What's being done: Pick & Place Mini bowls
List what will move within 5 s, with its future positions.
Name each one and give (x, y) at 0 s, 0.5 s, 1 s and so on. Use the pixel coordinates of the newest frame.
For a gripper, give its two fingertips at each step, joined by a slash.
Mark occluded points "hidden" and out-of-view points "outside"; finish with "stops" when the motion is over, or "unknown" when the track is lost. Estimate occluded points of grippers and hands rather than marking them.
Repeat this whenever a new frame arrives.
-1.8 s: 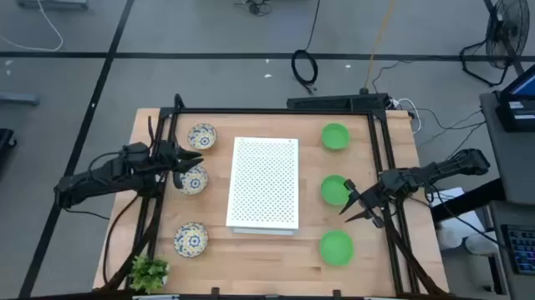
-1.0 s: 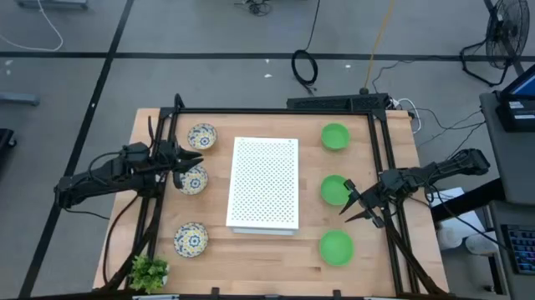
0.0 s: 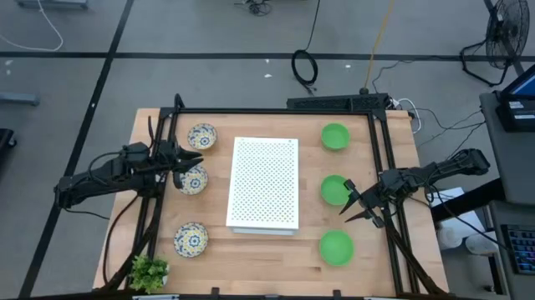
robot's right gripper: (346, 221)/(342, 214) (346, 221)/(342, 214) (346, 221)/(342, 214) (346, 221)/(342, 214) (344, 214)/(340, 207) (349, 210)/(343, 204) (333, 174)/(333, 167) (317, 145)/(324, 136) (319, 144)/(326, 137) (322, 146)/(327, 140) (323, 137)/(323, 137)

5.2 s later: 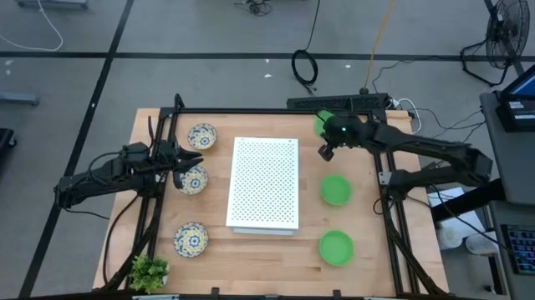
green mini bowl: (329, 124) (300, 133) (289, 141) (285, 144) (282, 146) stops
robot's right gripper: (319, 133)/(319, 133) (299, 144)/(299, 144) (285, 157)/(285, 157) (284, 158)/(284, 158) (280, 163)/(280, 162) (278, 164)/(280, 157) (299, 164)/(302, 154) (326, 192)/(329, 184) (328, 204)/(331, 196) (329, 205)/(331, 198) (330, 201)/(330, 201)

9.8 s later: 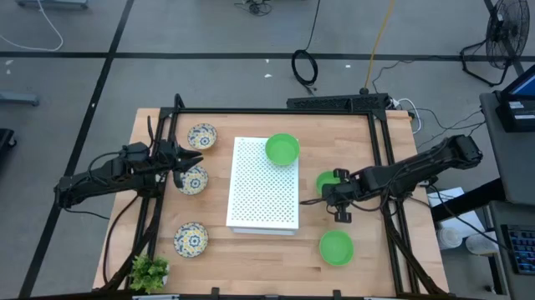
green mini bowl: (330, 185) (332, 178) (329, 173) (326, 168) (323, 164) (320, 162) (318, 156) (317, 151) (316, 148) (308, 145) (295, 137)
robot's right gripper: (328, 200)/(328, 200) (329, 192)/(329, 192) (326, 189)/(326, 188) (323, 183)/(323, 183) (321, 181)/(321, 181) (319, 178)/(319, 178) (318, 172)/(318, 172) (316, 168)/(316, 168) (315, 166)/(315, 166) (308, 162)/(308, 162) (295, 153)/(295, 153)

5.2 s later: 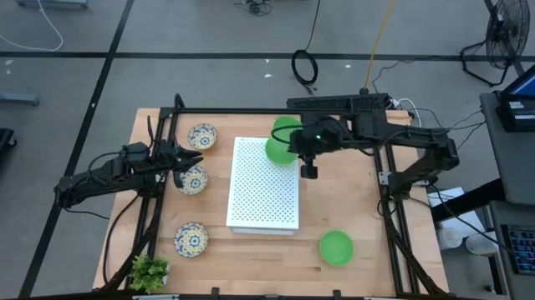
green mini bowl: (288, 133) (277, 132) (288, 133) (287, 133) (287, 134) (286, 139) (284, 144) (283, 147) (281, 148) stops
robot's right gripper: (288, 149)/(288, 149) (279, 148)/(279, 148) (289, 148)/(289, 148) (289, 149)/(289, 149) (288, 149)/(288, 149) (288, 154)/(288, 154) (285, 160)/(285, 160) (282, 164)/(282, 164) stops

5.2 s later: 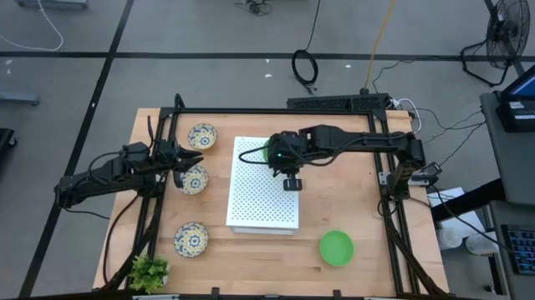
robot's right gripper: (279, 166)/(279, 165) (279, 168)/(279, 162) (287, 168)/(287, 157) (314, 212)/(314, 200) (335, 226)/(335, 215) (335, 236)/(334, 226) (332, 238)/(331, 229) stops

